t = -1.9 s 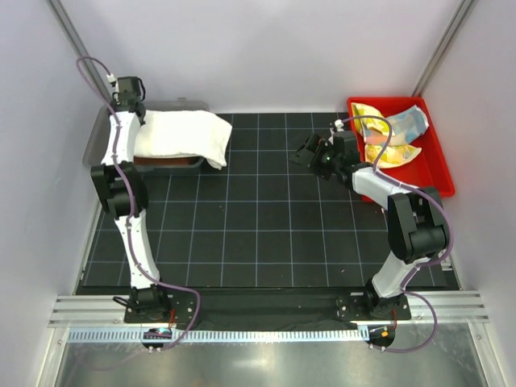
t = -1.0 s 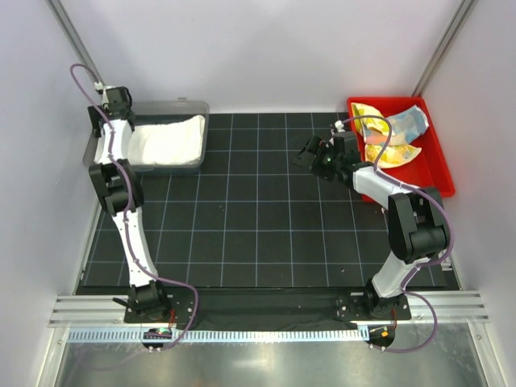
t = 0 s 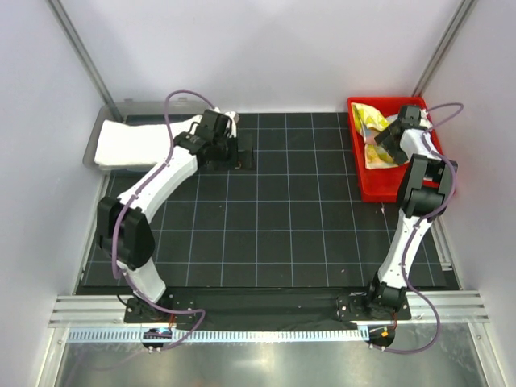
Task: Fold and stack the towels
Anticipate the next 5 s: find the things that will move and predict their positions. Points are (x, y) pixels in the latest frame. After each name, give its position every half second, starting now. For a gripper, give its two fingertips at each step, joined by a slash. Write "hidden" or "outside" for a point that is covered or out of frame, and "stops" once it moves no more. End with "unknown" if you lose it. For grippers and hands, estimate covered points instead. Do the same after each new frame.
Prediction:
yellow crocodile-print towel: (381, 139) (377, 130) (373, 105) (294, 241) (293, 244) (293, 244) (293, 244) (293, 244) (293, 244) (290, 244) (286, 243)
blue and orange patterned towel: (401, 129) (402, 138) (406, 156) (406, 162) stops
robot's left gripper: (229, 168)/(255, 167) (227, 172)/(252, 171) (202, 158)/(230, 154) (184, 183)/(212, 177) (244, 180)/(264, 178) (242, 187)/(262, 185) (256, 187)/(272, 187) (273, 183)/(286, 182) (272, 178)/(285, 178) (269, 174)/(281, 178) (287, 181)/(291, 186)
robot's right gripper: (380, 145)/(395, 161) (386, 156)/(386, 156) (359, 94)/(359, 94) (271, 262)/(279, 261) (321, 180)/(336, 186) (307, 188)/(317, 188) (295, 196)/(295, 196) (300, 182)/(310, 182) (310, 191)/(322, 191) (304, 199)/(304, 199) (293, 192)/(293, 192)

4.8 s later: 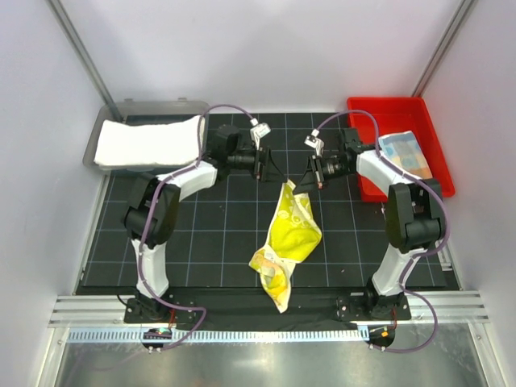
yellow crocodile-print towel: (286, 243) (286, 243) (285, 226) (290, 207) (275, 224) (272, 219) (272, 210) (271, 201) (270, 204) (292, 206) (285, 224)
robot's left gripper: (281, 174)/(288, 180) (292, 186)/(292, 186) (293, 161)/(294, 161) (276, 191)/(277, 191) (246, 219)/(246, 219) (245, 208)/(245, 208) (247, 209)/(247, 209) (249, 190)/(249, 189) (263, 150)/(263, 151) (256, 161)/(256, 161) (256, 182)/(256, 182)
robot's right gripper: (294, 192)/(294, 192) (293, 193)/(293, 193) (302, 167)/(302, 167) (297, 199)/(300, 199) (294, 225)/(307, 223) (290, 253)/(302, 250) (284, 251)/(290, 250) (296, 214)/(297, 214) (327, 166)/(327, 166) (348, 174)/(348, 174) (344, 197)/(345, 197)

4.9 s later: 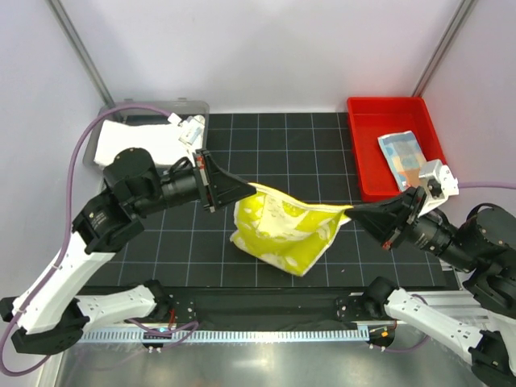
yellow crocodile-print towel: (286, 228) (279, 194) (270, 178) (270, 192) (271, 198) (272, 200) (272, 201) (271, 203) stops
robot's left gripper: (255, 186)/(256, 186) (235, 117)/(235, 117) (243, 122)/(243, 122) (241, 156)/(241, 156) (242, 185)/(242, 185) (241, 193)/(242, 193) (243, 208)/(243, 208) (241, 211)/(242, 211) (241, 210)/(242, 210) (239, 217)/(240, 217) (234, 226)/(243, 227)
robot's right gripper: (344, 206)/(344, 205) (310, 112)/(311, 112) (298, 124)/(298, 124) (300, 157)/(300, 157) (301, 187)/(301, 186) (303, 188)/(304, 188) (304, 206)/(305, 205) (303, 212)/(303, 211) (304, 211)/(304, 211) (303, 217)/(303, 217) (310, 229)/(318, 227)

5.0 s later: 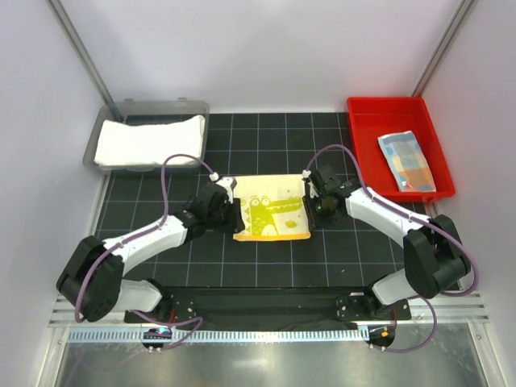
robot's left gripper: (234, 225)/(244, 226) (241, 236)/(249, 235) (240, 194)/(252, 191) (238, 191)/(250, 189) (238, 189)/(250, 188) (234, 162)/(244, 164) (235, 174)/(244, 177) (235, 175)/(242, 177) stops
robot's right gripper: (310, 230)/(318, 228) (305, 228)/(313, 228) (302, 196)/(303, 196) (297, 180)/(298, 180) (296, 180)/(301, 180) (297, 167)/(303, 166) (298, 176)/(303, 175) (299, 177)/(301, 177) (299, 174)/(303, 174) stops

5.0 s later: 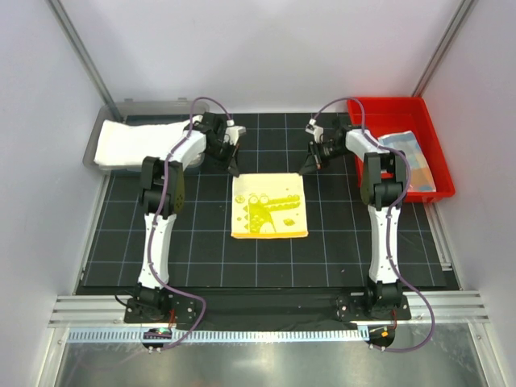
yellow crocodile-print towel: (269, 206) (268, 198) (270, 209) (270, 214) stops
robot's left gripper: (239, 176)/(239, 176) (237, 167)/(237, 167) (238, 189)/(238, 189) (237, 208)/(237, 208) (236, 211)/(236, 211) (235, 213)/(235, 213) (234, 218)/(237, 219) (238, 218)/(246, 220) (232, 217)/(246, 219) (227, 218)/(242, 217) (238, 216)/(239, 216)
robot's right gripper: (299, 174)/(299, 174) (303, 164)/(303, 164) (309, 184)/(309, 184) (309, 204)/(309, 204) (311, 215)/(311, 215) (308, 221)/(308, 221) (311, 221)/(313, 221) (301, 217)/(305, 218) (301, 228)/(306, 229) (298, 218)/(306, 219) (297, 216)/(306, 216)

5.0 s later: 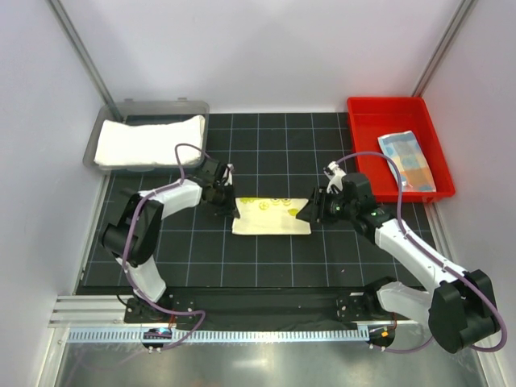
yellow crocodile-print towel: (271, 216) (264, 198) (263, 202) (263, 202) (263, 202) (264, 202) (266, 202) stops
robot's left gripper: (238, 216)/(238, 216) (239, 182)/(239, 182) (222, 198)/(235, 198) (221, 189)/(233, 189) (224, 200)/(236, 198) (233, 196)/(240, 195) (238, 196)/(238, 196) (239, 193)/(239, 193) (228, 198)/(240, 195) (232, 199)/(243, 196) (242, 199)/(242, 199)
robot's right gripper: (297, 216)/(306, 216) (291, 211)/(310, 212) (291, 207)/(312, 210) (294, 208)/(300, 210) (295, 212)/(302, 214) (295, 212)/(302, 214) (292, 205)/(305, 208) (292, 197)/(309, 201) (294, 197)/(311, 201) (292, 208)/(307, 212) (291, 206)/(303, 209)

